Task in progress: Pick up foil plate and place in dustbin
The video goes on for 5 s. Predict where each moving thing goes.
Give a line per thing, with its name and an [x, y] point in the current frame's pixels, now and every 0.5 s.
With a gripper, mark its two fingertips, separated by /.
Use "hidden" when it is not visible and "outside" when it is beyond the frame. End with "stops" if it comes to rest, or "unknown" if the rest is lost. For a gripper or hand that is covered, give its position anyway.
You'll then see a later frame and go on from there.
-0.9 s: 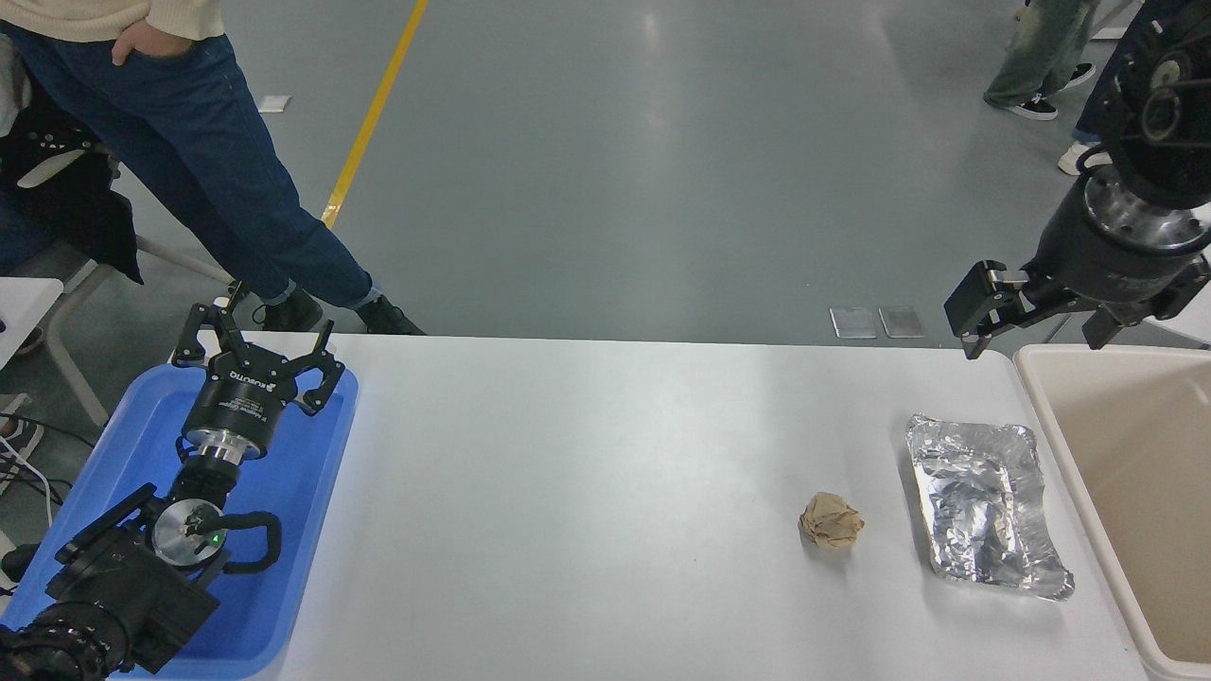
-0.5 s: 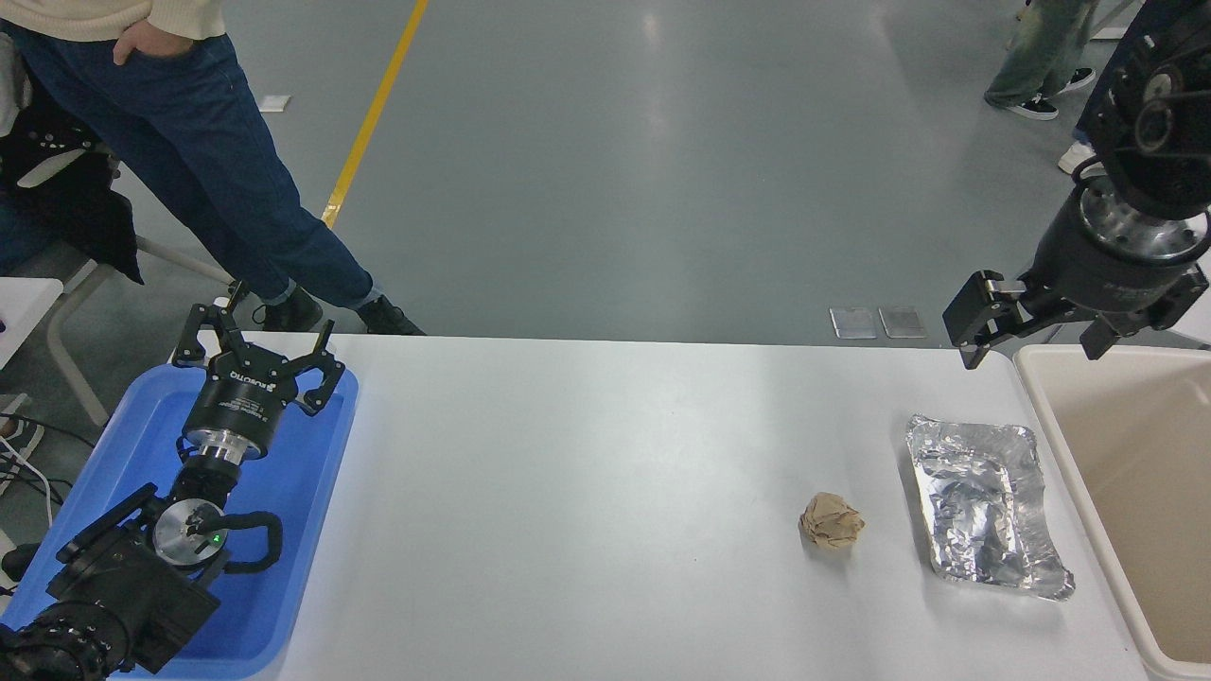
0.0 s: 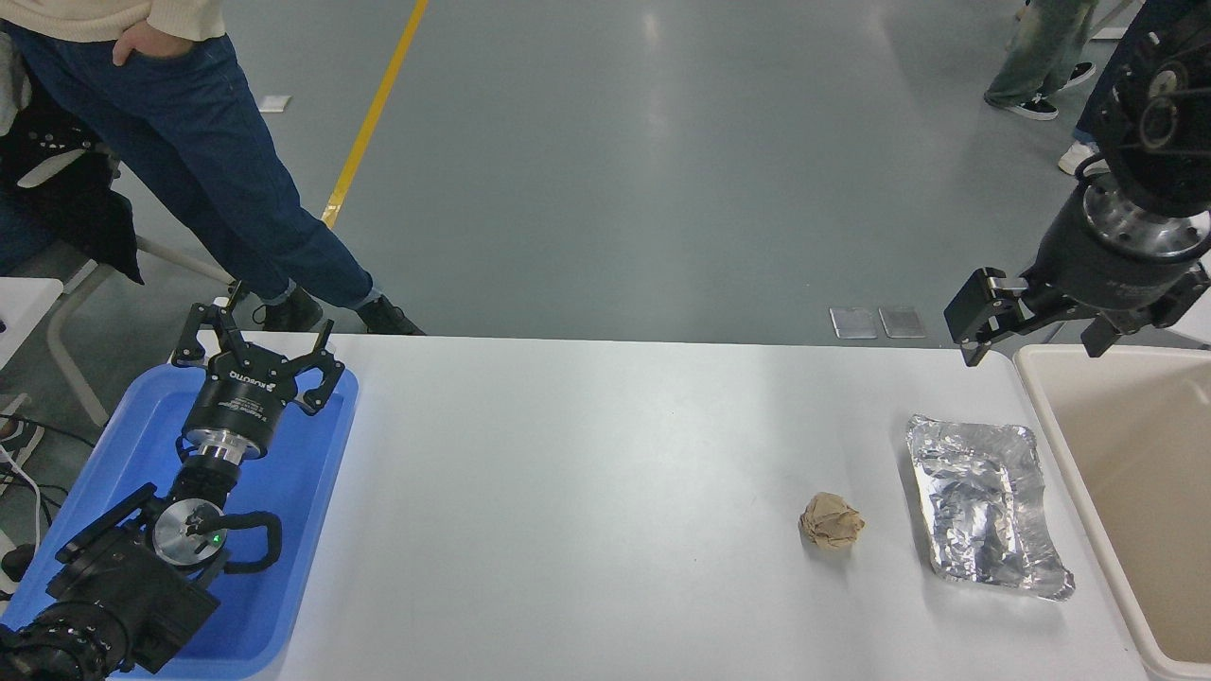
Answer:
aluminium foil plate: [984, 505] [984, 505] [984, 505] [984, 505] [984, 505] [984, 505] [984, 505] [984, 505] [984, 505] [1012, 495] [997, 479]
robot's right gripper: [981, 358]/[1096, 349] [981, 362]/[1095, 353] [982, 362]/[1096, 354] [984, 355]/[1099, 348] [987, 364]/[1101, 360] [976, 400]/[1072, 407] [991, 479]/[1074, 479] [1020, 525]/[1102, 523] [1049, 536]/[1054, 536] [1054, 550]/[1054, 550] [1056, 529]/[1056, 529]

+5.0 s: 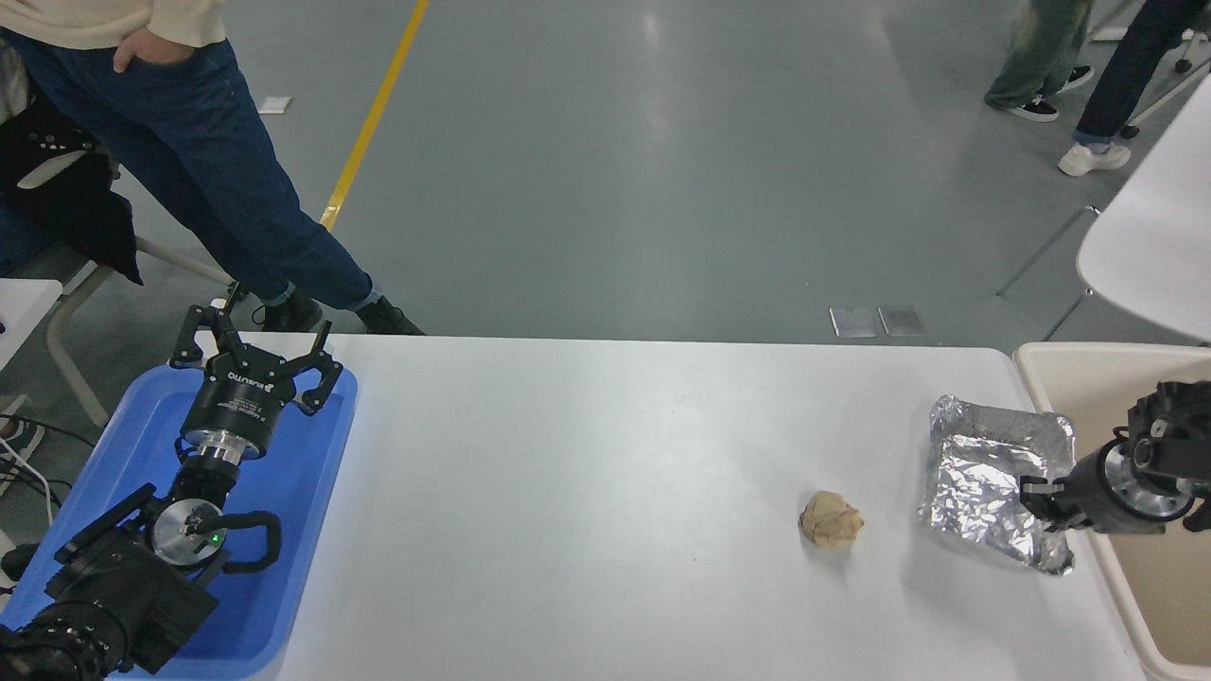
aluminium foil plate: [997, 481] [992, 421] [991, 266] [1072, 251] [1209, 344] [1209, 441] [1209, 451] [1208, 442] [1204, 448] hidden hidden
robot's right gripper: [1056, 530]/[1056, 530] [1067, 449]/[1067, 449] [1070, 304]/[1070, 304] [1156, 293]/[1156, 293] outside outside outside outside outside outside outside

